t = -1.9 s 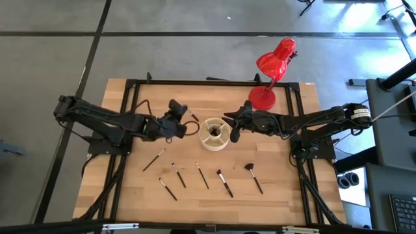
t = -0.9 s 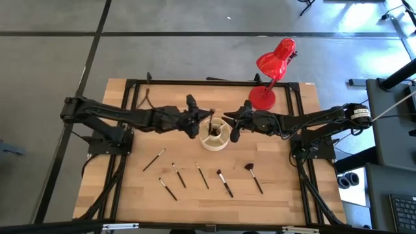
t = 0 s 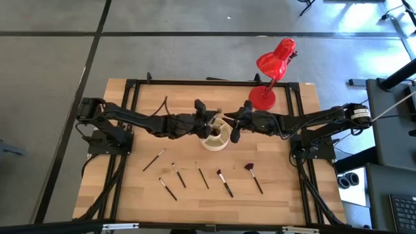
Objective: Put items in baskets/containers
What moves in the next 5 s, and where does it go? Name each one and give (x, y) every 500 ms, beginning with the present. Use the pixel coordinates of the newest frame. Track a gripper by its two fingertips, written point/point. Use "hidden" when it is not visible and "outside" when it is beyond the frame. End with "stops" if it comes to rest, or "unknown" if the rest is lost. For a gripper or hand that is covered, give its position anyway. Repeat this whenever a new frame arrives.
brown-bristled makeup brush: (215, 119) (216, 120) (214, 126) (214, 129) stops
fan makeup brush: (254, 178) (254, 178) (254, 178) (254, 178) (254, 178) (254, 178) (254, 178) (247, 166) (236, 145) (224, 125) (212, 128)
robot's left gripper: (216, 112)/(216, 112) (216, 112)/(216, 112) (214, 117)/(214, 117) (210, 119)/(210, 121) (200, 109)/(201, 113) (188, 102)/(191, 106) (187, 102)/(190, 105) (187, 100)/(190, 103) (188, 101)/(190, 104) (191, 103)/(194, 107) (194, 107)/(196, 111)
robot's right gripper: (222, 118)/(224, 114) (222, 118)/(224, 114) (222, 118)/(224, 114) (230, 119)/(232, 116) (242, 152)/(244, 149) (251, 174)/(255, 170) (249, 173)/(254, 168) (251, 166)/(251, 165) (242, 146)/(242, 145) (227, 120)/(227, 120) (213, 124)/(213, 123)

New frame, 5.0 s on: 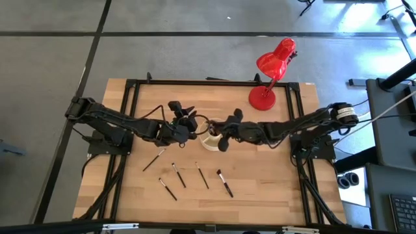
thick angled makeup brush: (225, 183) (225, 183) (225, 183) (225, 183) (225, 181) (224, 158) (220, 124) (216, 121) (215, 124) stops
robot's left gripper: (194, 107)/(196, 111) (193, 106)/(195, 110) (195, 106)/(196, 109) (192, 107)/(193, 110) (188, 108)/(189, 112) (188, 110)/(189, 113) (190, 110)/(191, 114) (187, 112)/(188, 115) (183, 113)/(184, 116) (168, 136)/(169, 139) (162, 142)/(164, 145)
robot's right gripper: (213, 124)/(213, 123) (216, 138)/(218, 134) (222, 164)/(224, 161) (216, 174)/(218, 171) (219, 175)/(219, 174) (221, 150)/(221, 150) (217, 113)/(217, 113) (216, 113)/(218, 112) (214, 120)/(217, 116) (224, 110)/(228, 106) (227, 109)/(231, 104)

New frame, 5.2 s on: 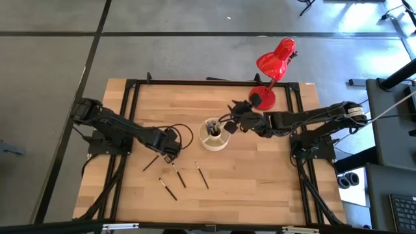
long slim makeup brush: (154, 160) (154, 160) (155, 152) (196, 130) (208, 127) (218, 124) stops
robot's left gripper: (164, 144)/(167, 147) (163, 147)/(165, 150) (166, 145)/(166, 145) (200, 127)/(200, 127) (224, 120)/(224, 120) (223, 117)/(224, 117) (218, 120)/(219, 123) (186, 152)/(185, 156) (176, 164)/(174, 167) (173, 164)/(171, 167) (172, 161)/(172, 161)
robot's right gripper: (228, 105)/(232, 101) (226, 108)/(229, 104) (225, 110)/(229, 105) (236, 108)/(240, 104) (245, 111)/(249, 107) (249, 112)/(254, 108) (249, 112)/(254, 108) (251, 110)/(255, 106) (249, 107)/(253, 103) (246, 111)/(250, 107) (246, 111)/(250, 107)

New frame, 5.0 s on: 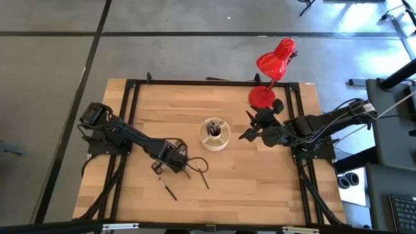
small black makeup brush: (182, 168) (204, 134) (215, 125) hidden hidden hidden hidden (215, 129) stops
robot's left gripper: (174, 159)/(174, 159) (198, 123)/(198, 123) (205, 106)/(204, 106) (209, 111)/(209, 111) (211, 115)/(210, 115) (212, 115)/(208, 115) (207, 115)/(206, 118) (199, 130)/(200, 136) (193, 137)/(195, 142) (195, 152)/(195, 157) (195, 160)/(193, 164)
robot's right gripper: (246, 111)/(250, 107) (246, 111)/(250, 107) (247, 112)/(251, 107) (248, 112)/(252, 108) (248, 112)/(252, 108) (248, 113)/(252, 108) (243, 121)/(246, 116) (235, 132)/(237, 127) (226, 127)/(229, 122) (226, 137)/(228, 132) (227, 138)/(229, 133)

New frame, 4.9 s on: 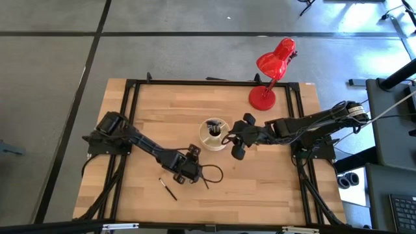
thin fine-tipped makeup brush: (202, 175) (203, 175) (205, 173) (200, 152) (205, 130) (215, 126) stops
robot's left gripper: (195, 160)/(193, 165) (196, 162)/(193, 165) (195, 163)/(194, 163) (197, 149)/(197, 149) (201, 120)/(201, 120) (204, 112)/(203, 112) (209, 114)/(207, 114) (202, 133)/(200, 136) (171, 177)/(170, 179) (162, 177)/(161, 181) (161, 177)/(158, 182)
robot's right gripper: (226, 138)/(228, 133) (229, 141)/(231, 136) (230, 141)/(231, 136) (230, 142)/(232, 137) (230, 141)/(232, 136) (231, 141)/(232, 136) (231, 141)/(232, 136) (233, 141)/(235, 136) stops

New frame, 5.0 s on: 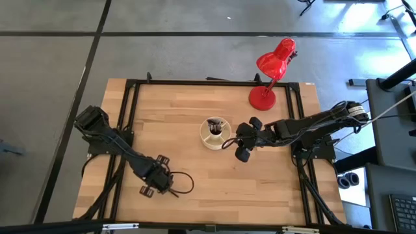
small black makeup brush: (168, 189) (168, 189) (168, 189) (175, 184) (196, 148) (207, 126) (210, 126) (216, 125) stops
robot's left gripper: (161, 177)/(158, 182) (158, 181)/(157, 185) (155, 183)/(154, 185) (168, 172)/(168, 172) (195, 123)/(195, 123) (193, 105)/(193, 105) (197, 109)/(197, 109) (204, 110)/(204, 110) (209, 113)/(208, 113) (213, 113)/(209, 114) (213, 109)/(212, 113)

